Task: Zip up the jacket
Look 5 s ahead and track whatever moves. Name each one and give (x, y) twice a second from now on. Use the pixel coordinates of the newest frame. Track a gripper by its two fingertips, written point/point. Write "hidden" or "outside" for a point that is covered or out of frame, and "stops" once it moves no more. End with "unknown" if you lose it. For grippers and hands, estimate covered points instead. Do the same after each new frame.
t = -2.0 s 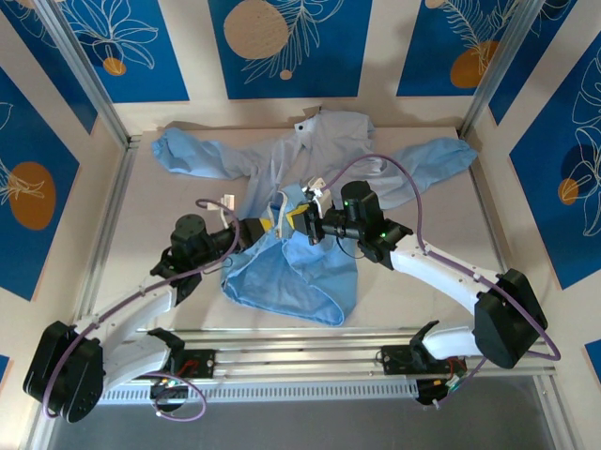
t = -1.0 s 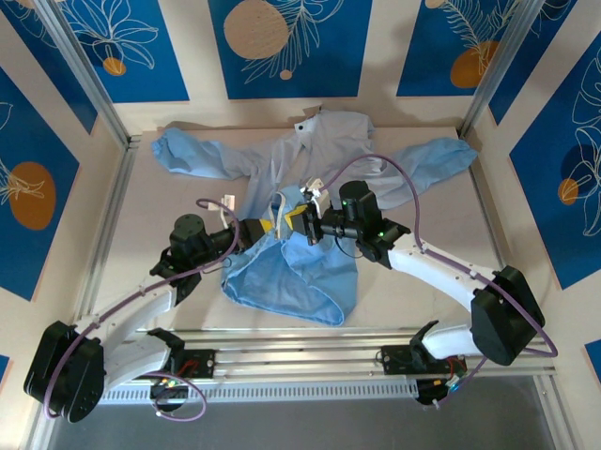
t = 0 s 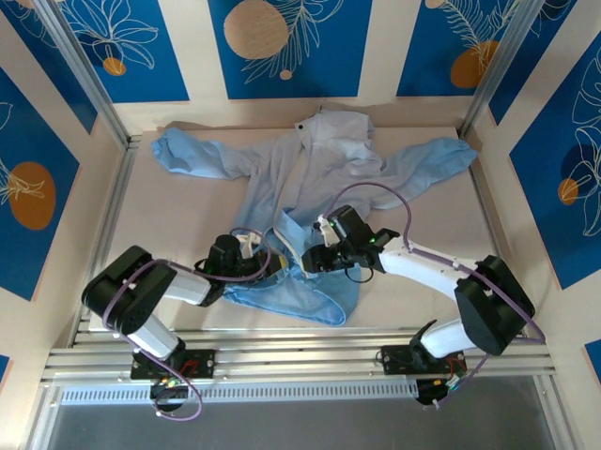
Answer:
robot's left gripper: (285, 264)/(285, 264) (286, 262)/(286, 262) (286, 262)/(286, 262) (278, 251)/(278, 251) (271, 232)/(271, 232) (274, 237)/(274, 237) (276, 248)/(276, 248) (276, 251)/(276, 251) (276, 250)/(276, 250) (269, 242)/(269, 242) (271, 236)/(271, 236)
robot's right gripper: (305, 264)/(317, 261) (306, 278)/(322, 268) (304, 275)/(318, 265) (302, 258)/(302, 257) (296, 241)/(296, 241) (299, 257)/(302, 256) (305, 268)/(319, 264) (299, 279)/(315, 269) (298, 270)/(298, 270) (292, 252)/(293, 252) (284, 247)/(284, 247)

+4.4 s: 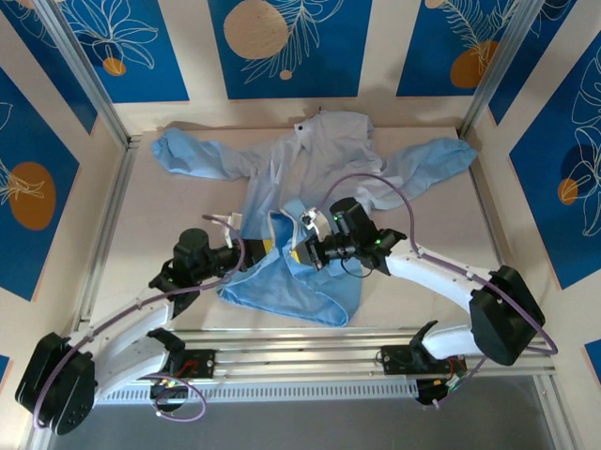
robot's left gripper: (270, 243)/(270, 243) (271, 237)/(271, 237) (270, 231)/(270, 231) (272, 231)/(272, 231) (273, 232)/(273, 232) (272, 232)/(272, 232) (272, 231)/(272, 231) (271, 233)/(271, 233) stops
robot's right gripper: (294, 254)/(294, 254) (284, 246)/(284, 246) (284, 243)/(284, 243) (282, 241)/(282, 241) (282, 239)/(282, 239) (282, 239)/(282, 239) (282, 241)/(282, 241) (281, 240)/(281, 240) (281, 239)/(281, 239) (281, 237)/(281, 237) (280, 233)/(280, 233)

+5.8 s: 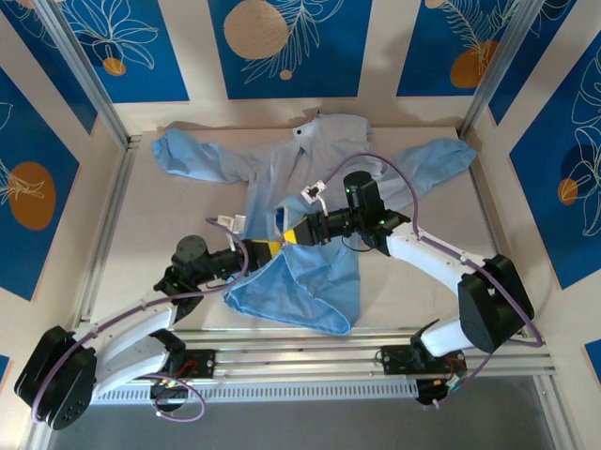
robot's left gripper: (279, 245)/(279, 245) (281, 248)/(281, 248) (282, 251)/(283, 252) (267, 250)/(272, 250) (277, 250)/(280, 249) (279, 250)/(279, 250) (284, 260)/(284, 260) (284, 257)/(284, 257) (280, 260)/(280, 260) stops
robot's right gripper: (285, 236)/(287, 233) (290, 235)/(290, 235) (290, 235)/(290, 235) (293, 239)/(293, 239) (290, 240)/(290, 240) (289, 242)/(289, 242) (289, 246)/(291, 245) (306, 240)/(315, 234) (290, 273)/(297, 257) (285, 267)/(289, 255) (292, 260)/(292, 259)

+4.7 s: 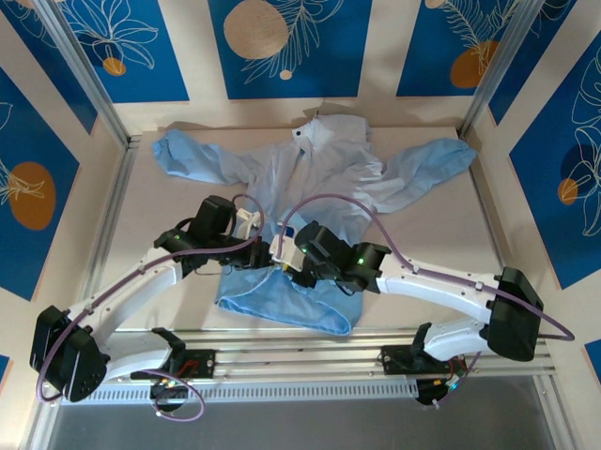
robot's left gripper: (279, 261)/(279, 261) (279, 262)/(279, 262) (279, 262)/(279, 262) (275, 263)/(275, 263) (273, 268)/(273, 268) (259, 269)/(268, 271) (258, 279)/(269, 279) (266, 279)/(266, 279) (261, 285)/(261, 285) (254, 276)/(261, 276) (258, 269)/(263, 269)
robot's right gripper: (287, 264)/(289, 259) (292, 260)/(293, 259) (287, 258)/(287, 258) (287, 257)/(287, 257) (285, 261)/(285, 261) (284, 263)/(284, 263) (276, 274)/(276, 274) (271, 273)/(271, 273) (276, 259)/(276, 259) (270, 269)/(270, 269) (268, 272)/(268, 272)

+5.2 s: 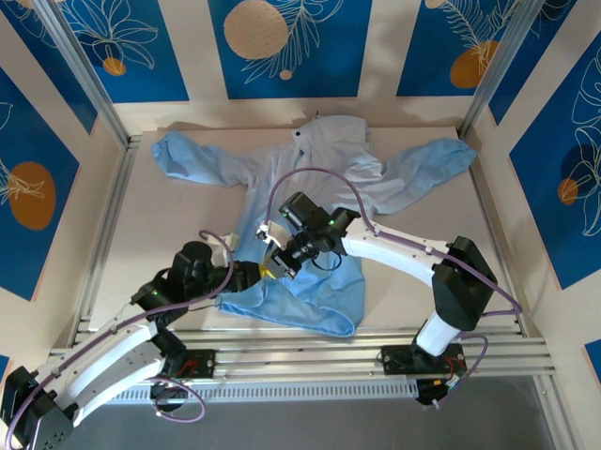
robot's left gripper: (260, 270)/(262, 270) (262, 271)/(262, 271) (259, 270)/(259, 270) (257, 273)/(257, 273) (257, 275)/(257, 275) (251, 268)/(251, 268) (243, 258)/(243, 258) (228, 234)/(228, 234) (219, 250)/(219, 250) (223, 243)/(238, 246) (237, 226)/(257, 229)
robot's right gripper: (268, 272)/(268, 272) (269, 272)/(269, 272) (269, 268)/(269, 268) (268, 266)/(268, 266) (272, 263)/(272, 263) (274, 239)/(274, 239) (272, 223)/(272, 223) (275, 192)/(275, 192) (296, 171)/(296, 171) (290, 182)/(290, 182) (286, 188)/(286, 188)

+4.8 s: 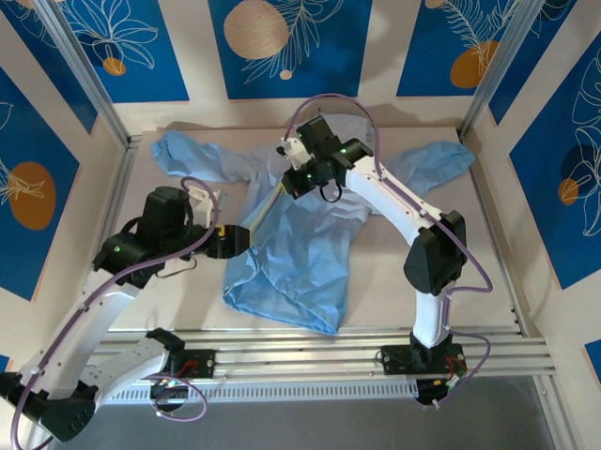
robot's left gripper: (230, 232)/(249, 236) (245, 229)/(264, 232) (254, 239)/(255, 240) (247, 244)/(247, 244) (237, 250)/(237, 250) (233, 251)/(233, 251) (230, 254)/(230, 254) (229, 256)/(229, 256) (226, 260)/(226, 260) (223, 271)/(223, 271) (223, 274)/(223, 274)
robot's right gripper: (287, 186)/(287, 186) (284, 190)/(284, 190) (281, 192)/(281, 192) (277, 194)/(277, 194) (272, 191)/(272, 191) (282, 177)/(282, 177) (292, 163)/(292, 163) (295, 152)/(295, 152) (304, 143)/(304, 143) (328, 127)/(328, 127) (343, 121)/(343, 121)

